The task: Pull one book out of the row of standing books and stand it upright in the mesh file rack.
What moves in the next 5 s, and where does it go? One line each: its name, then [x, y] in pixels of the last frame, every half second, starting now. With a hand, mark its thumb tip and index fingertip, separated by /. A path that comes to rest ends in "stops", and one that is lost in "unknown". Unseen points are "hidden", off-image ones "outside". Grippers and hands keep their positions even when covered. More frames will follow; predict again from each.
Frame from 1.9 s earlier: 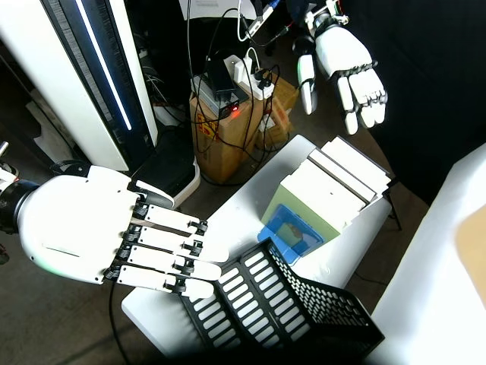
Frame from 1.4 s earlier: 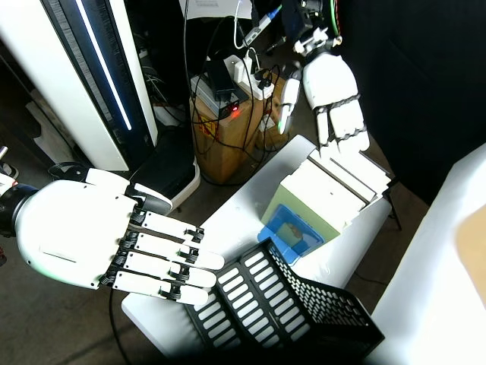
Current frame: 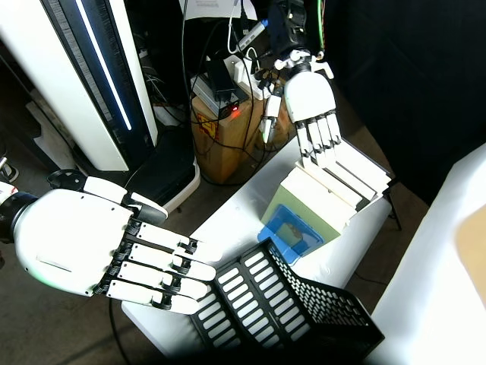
beige hardcover book: [322, 191] [309, 183] [296, 175] stops
left white robot hand: [166, 216]/[220, 255] [167, 216]/[220, 255] [167, 215]/[220, 255] [198, 189]/[245, 205] [237, 156]/[275, 143] [266, 144]/[289, 122] [260, 148]/[299, 125] [259, 153]/[302, 129] [258, 158]/[305, 133] [260, 161]/[303, 138] [262, 162]/[297, 143]
right white robot hand: [266, 141]/[308, 167] [250, 128]/[288, 155] [235, 114]/[268, 144] [276, 109]/[315, 132] [331, 106]/[377, 119] [336, 105]/[383, 117] stops

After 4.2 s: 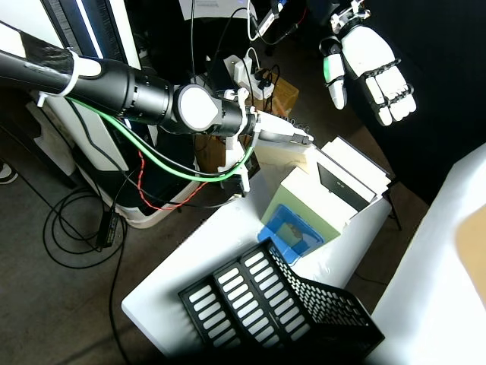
beige hardcover book: [294, 173] [294, 174] [293, 175] [293, 176] [293, 177] [293, 174] [294, 171] [297, 168] [302, 162] [307, 157] [304, 163]
left white robot hand: [258, 160]/[307, 135] [261, 161]/[301, 140] [263, 163]/[294, 146] [263, 163]/[293, 148] [263, 163]/[293, 148] [263, 159]/[291, 145] [263, 154]/[290, 142] [264, 150]/[291, 137] [268, 146]/[297, 130] [272, 142]/[302, 122] [271, 143]/[305, 123]
right white robot hand: [340, 108]/[387, 124] [338, 106]/[385, 121] [337, 103]/[383, 118] [338, 102]/[385, 116] [339, 100]/[388, 114] [339, 99]/[388, 112] [339, 98]/[387, 111] [339, 97]/[388, 110] [340, 96]/[389, 108] stops

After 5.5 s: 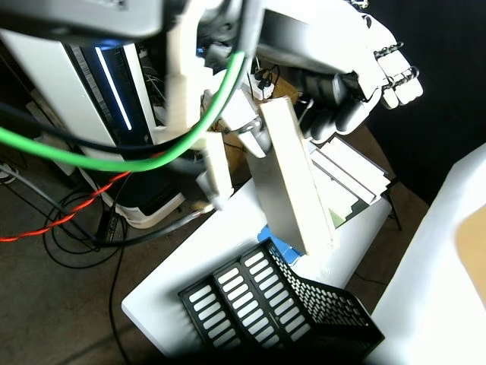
beige hardcover book: [291, 185] [247, 245] [262, 267] [288, 289] [308, 302] [323, 299] [329, 302] [320, 306] [311, 311] [299, 308] [283, 295]
left white robot hand: [262, 154]/[305, 135] [222, 209]/[266, 199] [248, 233]/[286, 222] [279, 257]/[312, 244] [304, 271]/[335, 258] [320, 267]/[350, 253] [323, 273]/[355, 262] [316, 283]/[349, 277] [308, 293]/[343, 293] [301, 295]/[363, 299] [298, 285]/[421, 292]
right white robot hand: [342, 94]/[392, 106] [340, 97]/[392, 109] [338, 99]/[388, 111] [335, 103]/[385, 116] [332, 106]/[382, 119] [332, 105]/[383, 118] [332, 102]/[385, 113] [330, 99]/[384, 110] [329, 97]/[383, 106] stops

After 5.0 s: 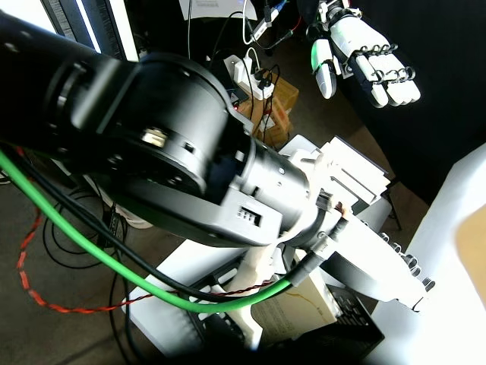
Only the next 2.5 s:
left white robot hand: [298, 285]/[421, 292] [283, 256]/[384, 262] [268, 227]/[348, 231] [250, 204]/[312, 204] [220, 204]/[283, 192] [211, 195]/[275, 187]
right white robot hand: [327, 97]/[380, 106] [326, 95]/[380, 104] [324, 92]/[379, 102] [321, 91]/[377, 102] [314, 95]/[367, 110] [309, 94]/[361, 111]

